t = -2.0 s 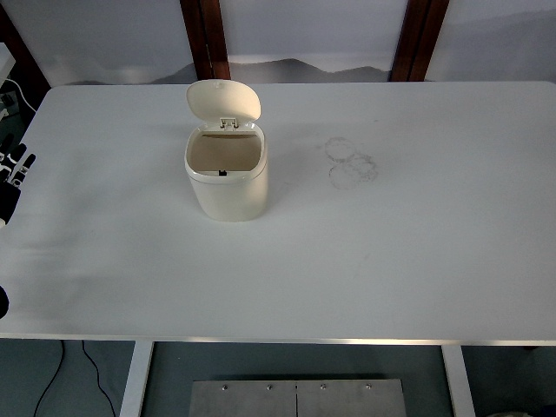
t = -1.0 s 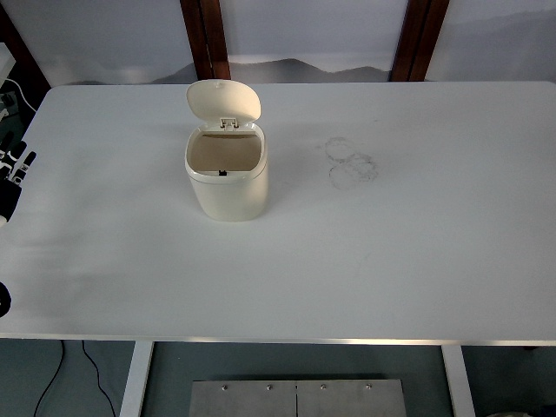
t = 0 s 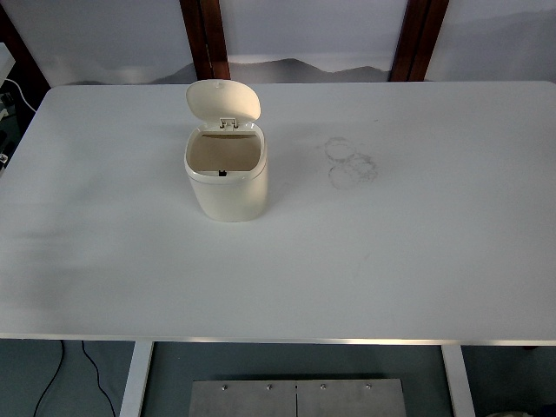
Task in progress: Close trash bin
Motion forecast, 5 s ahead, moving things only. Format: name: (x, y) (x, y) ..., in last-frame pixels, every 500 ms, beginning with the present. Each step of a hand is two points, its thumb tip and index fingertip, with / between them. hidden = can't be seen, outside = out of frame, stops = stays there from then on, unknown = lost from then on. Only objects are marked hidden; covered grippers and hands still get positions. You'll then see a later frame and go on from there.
black and white robot hand: outside outside outside outside (24, 78)/(3, 44) (48, 66)/(18, 20) (49, 65)/(20, 19) (101, 70)/(85, 11) (133, 90)/(138, 20) (176, 111)/(194, 40) (201, 125)/(232, 53)

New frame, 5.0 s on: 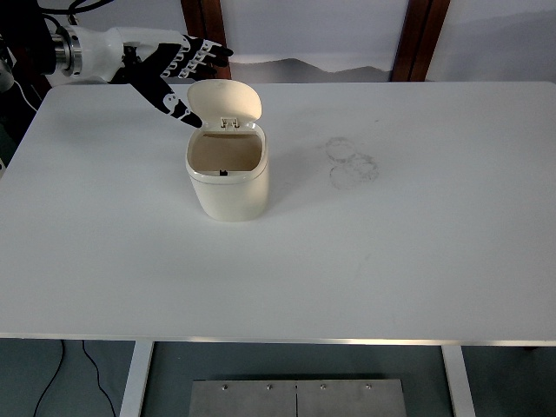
cream trash bin lid: (223, 102) (223, 112) (224, 134) (225, 143) (226, 148) stops
black and white robot hand: (201, 125)/(232, 53) (201, 148)/(240, 81) (196, 180)/(239, 119) (195, 196)/(241, 137) (196, 205)/(242, 149) (198, 208)/(245, 152) (196, 211)/(243, 156) (195, 211)/(242, 156) (199, 192)/(244, 135) (193, 134)/(223, 78) (158, 60)/(162, 11)

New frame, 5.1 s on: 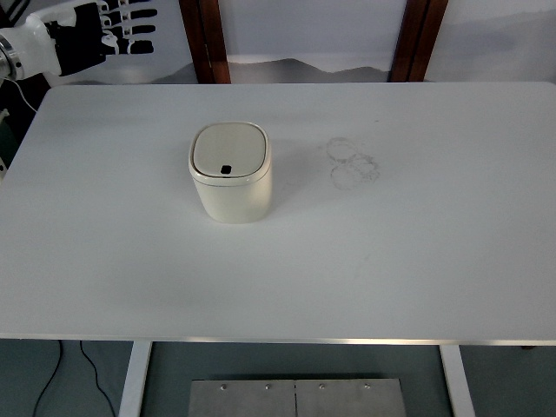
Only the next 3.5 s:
black and white robot hand: (152, 47)/(151, 0) (61, 19)/(49, 0) (17, 69)/(5, 54) (16, 105)/(4, 95) (18, 133)/(5, 122) (16, 150)/(3, 140) (14, 148)/(2, 138) (9, 140)/(0, 131)

